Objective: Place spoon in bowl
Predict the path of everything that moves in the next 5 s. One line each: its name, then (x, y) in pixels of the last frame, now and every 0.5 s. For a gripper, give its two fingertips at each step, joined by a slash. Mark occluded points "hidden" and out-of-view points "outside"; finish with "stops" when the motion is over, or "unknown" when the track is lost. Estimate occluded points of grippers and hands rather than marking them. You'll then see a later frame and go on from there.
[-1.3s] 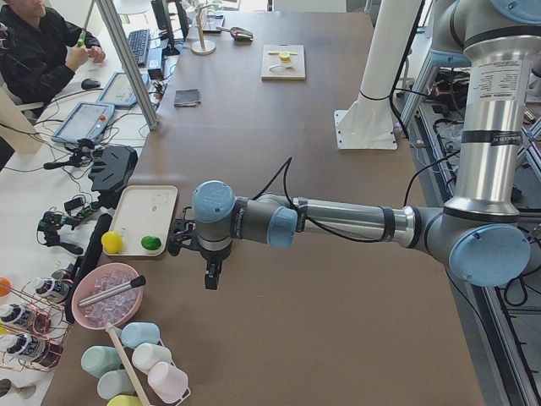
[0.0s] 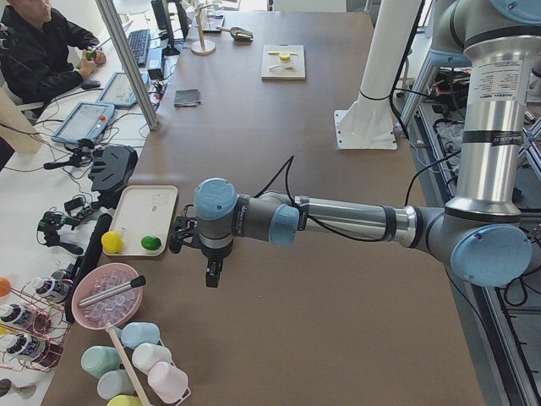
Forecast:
robot's left gripper: (215, 282)/(221, 252) (215, 282)/(221, 253) (216, 283)/(222, 253) (215, 284)/(222, 254) (214, 284)/(221, 254) (212, 280)/(219, 251) (205, 279)/(214, 250) (203, 244)/(207, 219) (205, 232)/(208, 210) (207, 242)/(211, 220) (210, 243)/(214, 221)
robot's right gripper: (270, 11)/(269, 4) (270, 11)/(269, 4) (270, 11)/(269, 4) (270, 11)/(269, 4) (270, 11)/(269, 4) (269, 11)/(268, 4) (268, 11)/(266, 5) (263, 13)/(261, 6) (264, 16)/(261, 9) (263, 22)/(261, 17) (262, 31)/(262, 25)

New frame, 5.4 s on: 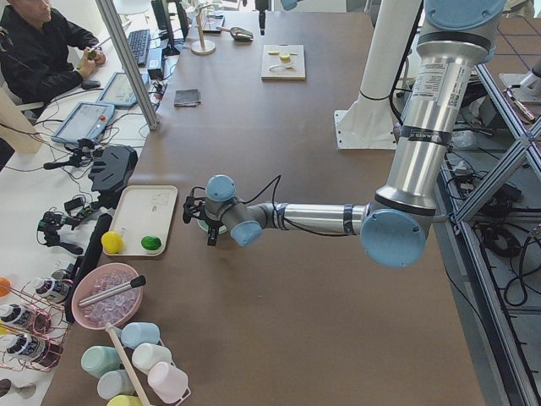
light green bowl: (214, 222) hidden hidden (213, 133) (229, 126) (244, 120) (252, 122) stops
robot's left gripper: (212, 242)/(215, 222) (217, 227)/(217, 225) (210, 185)/(210, 184) (220, 145)/(220, 144) (239, 134)/(238, 134) (254, 130)/(254, 129) (258, 132)/(257, 131) (260, 128)/(256, 114) (254, 124)/(250, 109) (249, 124)/(245, 107) (246, 131)/(243, 114)
robot's right gripper: (262, 37)/(262, 31) (262, 38)/(262, 32) (262, 38)/(263, 32) (264, 45)/(265, 38) (269, 58)/(267, 51) (271, 66)/(270, 58) (273, 69)/(271, 60) (275, 70)/(274, 62) (277, 71)/(276, 66) (276, 69)/(276, 67) (273, 66)/(273, 64)

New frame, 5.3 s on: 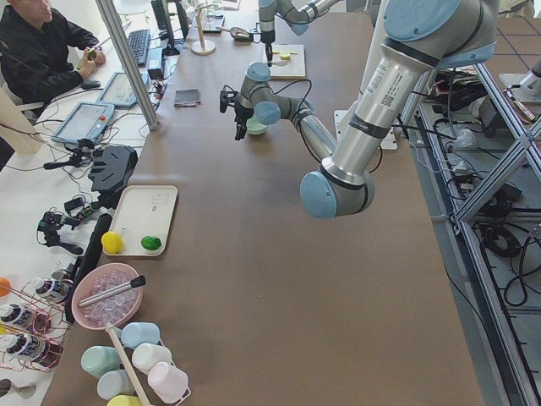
white spoon: (277, 63) (269, 71) (262, 93) (255, 115) (252, 118) (249, 121) stops
robot's left gripper: (237, 140)/(237, 123) (211, 173)/(215, 155) (199, 211)/(211, 193) (201, 221)/(214, 203) (202, 224)/(214, 205) (202, 227)/(214, 208) (201, 230)/(213, 211) (198, 243)/(209, 222) (204, 275)/(214, 247) (211, 292)/(221, 263) (208, 285)/(214, 255)
robot's right gripper: (269, 67)/(268, 66) (258, 76)/(258, 75) (249, 99)/(249, 97) (247, 117)/(247, 116) (248, 121)/(249, 119) (242, 114)/(242, 109) (243, 76)/(242, 69) (258, 41)/(254, 32) (265, 22)/(262, 14) (264, 14)/(263, 8) (269, 12)/(270, 5)

